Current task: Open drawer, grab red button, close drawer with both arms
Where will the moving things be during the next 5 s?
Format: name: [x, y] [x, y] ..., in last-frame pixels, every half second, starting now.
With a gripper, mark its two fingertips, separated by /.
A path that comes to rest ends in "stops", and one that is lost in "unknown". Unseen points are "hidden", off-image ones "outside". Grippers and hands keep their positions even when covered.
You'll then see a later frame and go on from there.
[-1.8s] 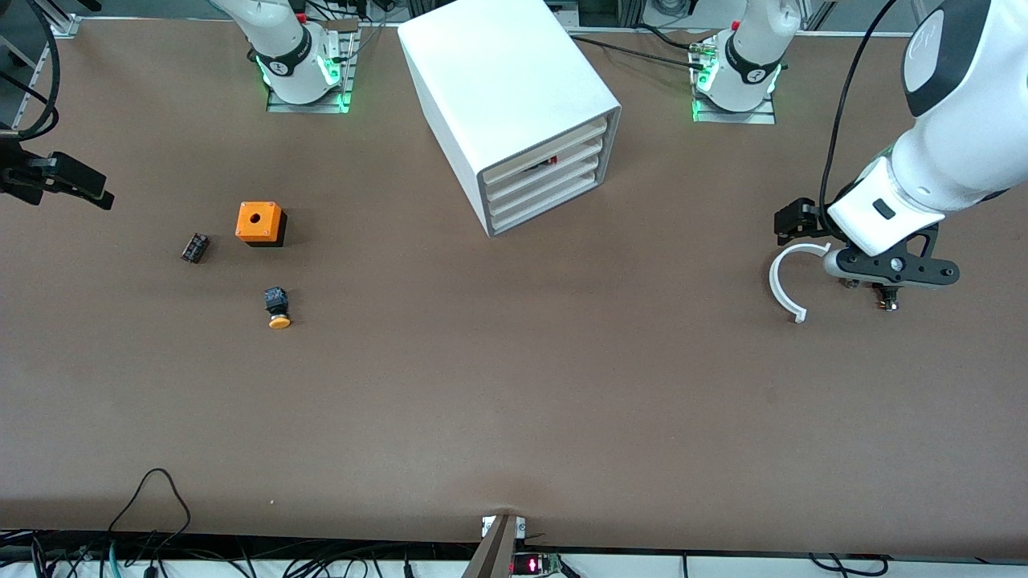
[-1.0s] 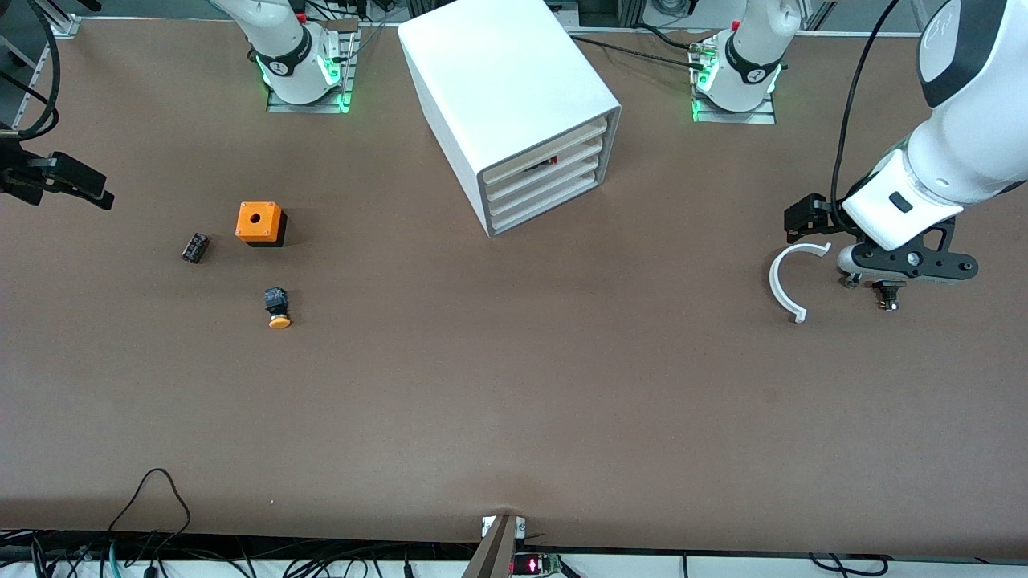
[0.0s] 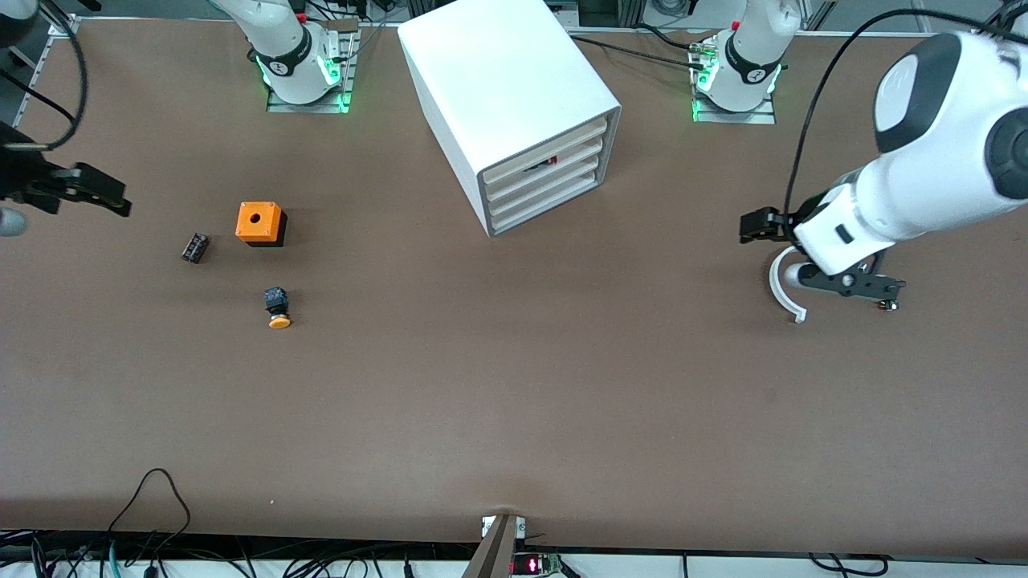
white drawer: [524, 116] [524, 116] [524, 116] [524, 116] [524, 116] [540, 152] [555, 186] stops
red push button: [540, 159] [540, 159] [540, 159] [540, 159] [540, 159] [556, 192] [571, 223] stops
robot's left gripper: [742, 237]/[797, 246] [646, 222]/[684, 228] [580, 184]/[608, 191] [569, 158]/[594, 168] [568, 152]/[580, 157] [588, 194]/[594, 197] [602, 223]/[610, 227] [609, 257]/[633, 265] [692, 294]/[729, 311] [808, 217]/[866, 236] [834, 202]/[898, 210]
robot's right gripper: [62, 208]/[127, 211] [150, 230]/[212, 224] [158, 238]/[219, 230] [156, 252]/[212, 219] [189, 281]/[239, 240] [241, 303]/[287, 260] [293, 303]/[327, 253] [366, 280]/[390, 225] [467, 272]/[471, 218] [543, 262]/[535, 214] [564, 259]/[551, 217]

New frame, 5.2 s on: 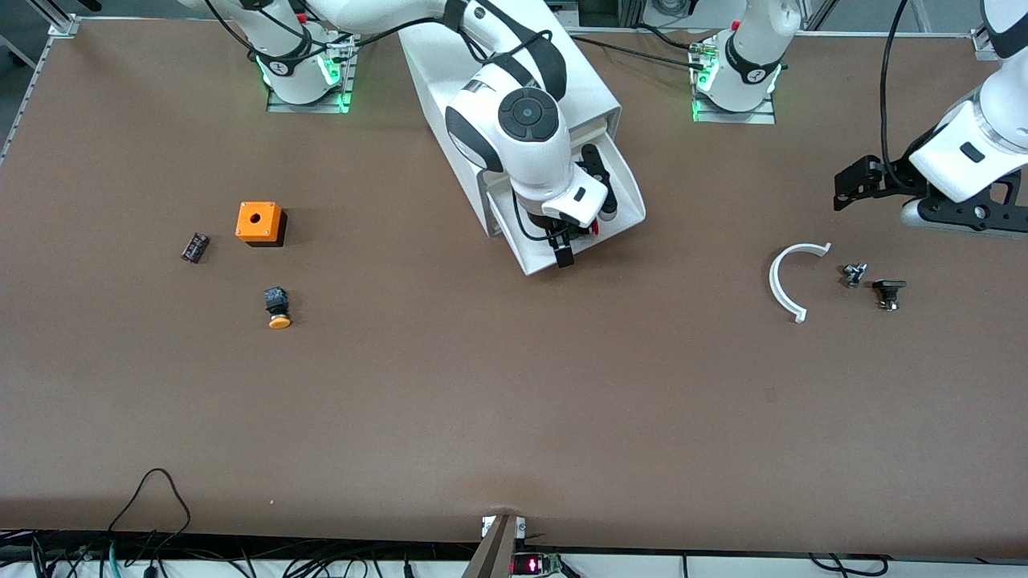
red push button: [575, 228] [575, 228] [575, 228] [575, 228] [578, 228] [584, 219] [491, 279] [397, 324] [369, 321] [351, 311] [337, 303]
robot's left gripper: [837, 205]/[901, 212] [846, 210]/[909, 216] [852, 215]/[916, 220] [853, 217]/[917, 222] [853, 221]/[918, 227] [852, 222]/[917, 228] [849, 224]/[914, 230] [847, 235]/[911, 240] [855, 242]/[919, 246] [849, 249]/[913, 254] [751, 289]/[807, 291]
robot's right gripper: [562, 260]/[550, 218] [573, 243]/[560, 203] [569, 244]/[556, 204] [569, 244]/[560, 214] [571, 243]/[565, 226] [578, 237]/[571, 220] [479, 291]/[484, 270] [383, 327]/[401, 312] [321, 322]/[341, 315] [333, 303]/[351, 299] [322, 300]/[347, 297]

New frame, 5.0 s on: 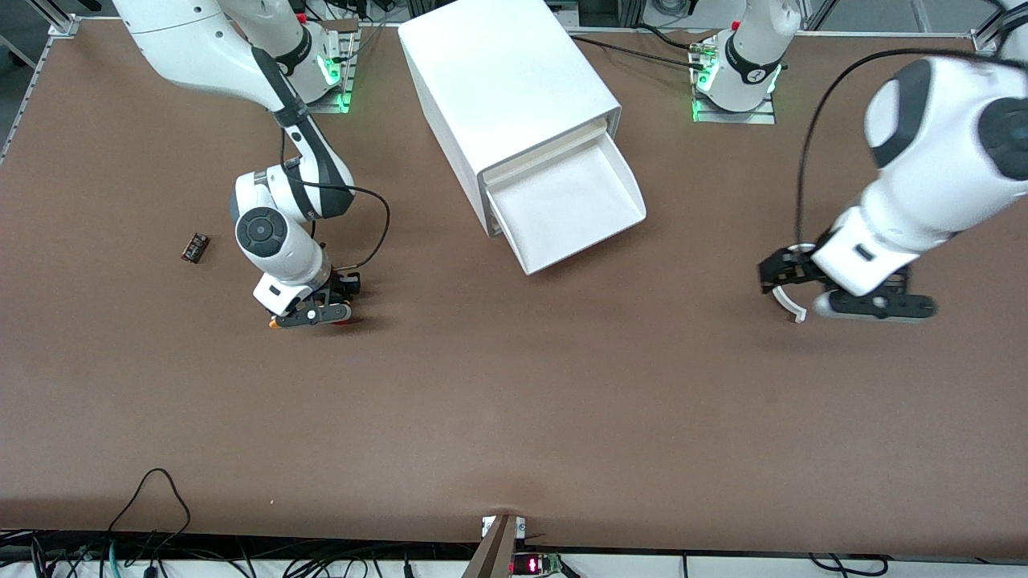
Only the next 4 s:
white drawer: [559, 191] [559, 191] [559, 191] [539, 152] [524, 116] stops
robot's left gripper: [764, 288]/[821, 291] [649, 293]/[694, 280] [599, 261]/[637, 244] [562, 214]/[600, 199] [546, 192]/[585, 179] [638, 284]/[673, 263] [763, 268]/[808, 250] [834, 212]/[889, 198] [830, 212]/[887, 203]
robot's right gripper: [323, 300]/[346, 297] [291, 300]/[338, 296] [240, 277]/[298, 274] [130, 270]/[191, 277] [43, 222]/[109, 235] [42, 185]/[108, 196] [51, 173]/[117, 180] stops

